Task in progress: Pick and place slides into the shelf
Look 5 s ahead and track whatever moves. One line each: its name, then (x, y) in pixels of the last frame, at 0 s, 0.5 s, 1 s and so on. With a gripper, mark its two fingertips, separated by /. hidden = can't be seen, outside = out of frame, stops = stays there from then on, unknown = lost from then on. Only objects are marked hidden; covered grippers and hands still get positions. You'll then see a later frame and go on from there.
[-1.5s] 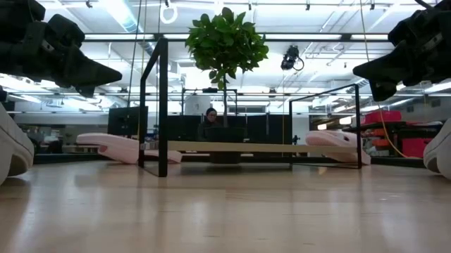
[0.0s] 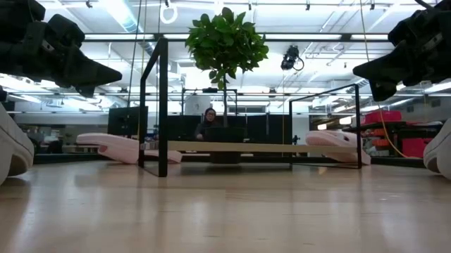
robot's left gripper: (121, 78)/(120, 77) (121, 78)/(121, 77) (121, 78)/(121, 77) (121, 78)/(120, 76) (121, 78)/(120, 77) (124, 60)/(123, 59) (121, 33)/(120, 31) (116, 38)/(115, 36) (116, 40)/(116, 39) stops
robot's right gripper: (354, 71)/(353, 72) (354, 71)/(353, 72) (354, 71)/(353, 72) (354, 71)/(353, 72) (350, 60)/(349, 61) (356, 17)/(355, 19) (358, 13)/(357, 15) (348, 25)/(349, 28) (350, 22)/(353, 26) (356, 33)/(362, 34) (351, 67)/(357, 68)

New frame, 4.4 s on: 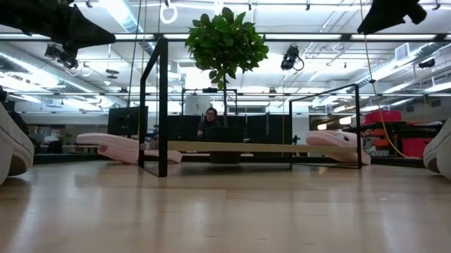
robot's right gripper: (357, 32)/(363, 34) (350, 63)/(356, 64) (344, 73)/(351, 75) (333, 99)/(339, 100) (326, 104)/(334, 105) (328, 123)/(338, 125) (325, 122)/(340, 128) (330, 131)/(347, 137) (324, 128)/(340, 136) (327, 130)/(339, 136) (333, 133)/(337, 135)

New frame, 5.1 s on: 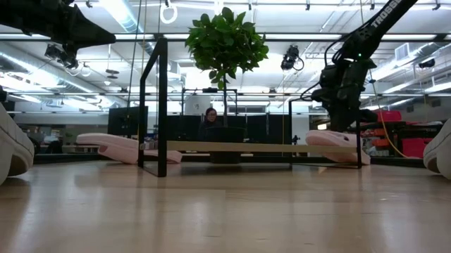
pink slide sandal: (338, 145) (338, 145) (338, 145) (338, 146) (346, 139) (350, 119) (352, 99) (329, 52) (308, 37) (304, 57) (305, 78)
robot's right gripper: (333, 133)/(338, 135) (328, 131)/(341, 137) (329, 133)/(343, 142) (334, 139)/(337, 140) (341, 134)/(341, 134) (340, 107)/(341, 107) (339, 94)/(339, 94) (324, 41)/(325, 41) (308, 18)/(308, 18) (305, 47)/(304, 47) (316, 70)/(315, 71)

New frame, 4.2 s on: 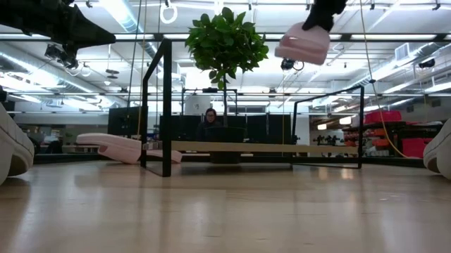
pink slide sandal: (303, 44) (305, 65) (306, 86) (308, 104) (314, 109) (319, 114) (321, 120) (318, 124) (315, 125) (318, 130) (319, 134)
robot's right gripper: (303, 30)/(303, 30) (308, 59)/(307, 59) (315, 78)/(314, 78) (314, 89)/(313, 89) (322, 88)/(321, 89) (322, 92)/(321, 92) (325, 108)/(324, 108) (319, 110)/(318, 110) (316, 110)/(315, 110) (322, 123)/(321, 123) (318, 124)/(316, 124)

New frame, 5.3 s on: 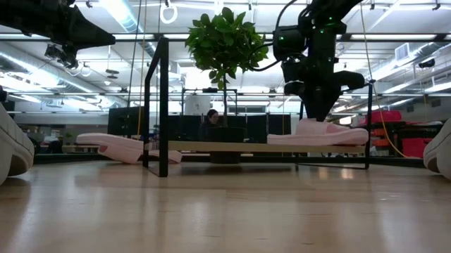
robot's left gripper: (116, 43)/(116, 41) (116, 43)/(116, 41) (116, 43)/(116, 41) (116, 44)/(116, 41) (120, 40)/(120, 36) (128, 33)/(131, 29) (124, 64)/(128, 63) (108, 102)/(113, 101) (107, 107)/(111, 106) (98, 114)/(108, 113) (96, 126)/(114, 122)
robot's right gripper: (321, 124)/(313, 124) (321, 121)/(310, 120) (321, 102)/(312, 101) (327, 58)/(320, 62) (321, 42)/(315, 45) (320, 43)/(312, 45) (320, 43)/(312, 45) (327, 47)/(319, 49) (327, 46)/(319, 49) (328, 46)/(320, 48) (332, 44)/(323, 47)

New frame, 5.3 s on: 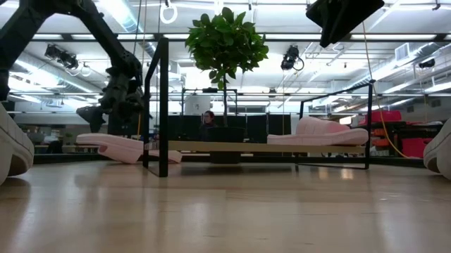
pink slide sandal: (128, 148) (128, 148) (128, 147) (128, 147) (124, 148) (120, 149) (134, 111) (140, 83) (123, 117) (111, 146) (108, 148)
robot's left gripper: (93, 133)/(111, 129) (96, 134)/(115, 130) (104, 136)/(122, 131) (117, 141)/(133, 136) (112, 152)/(122, 149) (113, 145)/(115, 145) (135, 98)/(136, 98) (137, 55)/(137, 55) (135, 18)/(135, 18) (132, 18)/(133, 17) (114, 67)/(119, 64)
robot's right gripper: (332, 43)/(323, 47) (332, 43)/(323, 47) (332, 43)/(323, 47) (332, 43)/(323, 47) (331, 43)/(322, 46) (330, 42)/(321, 46) (330, 42)/(321, 46) (330, 42)/(321, 46) (324, 46)/(317, 48) stops

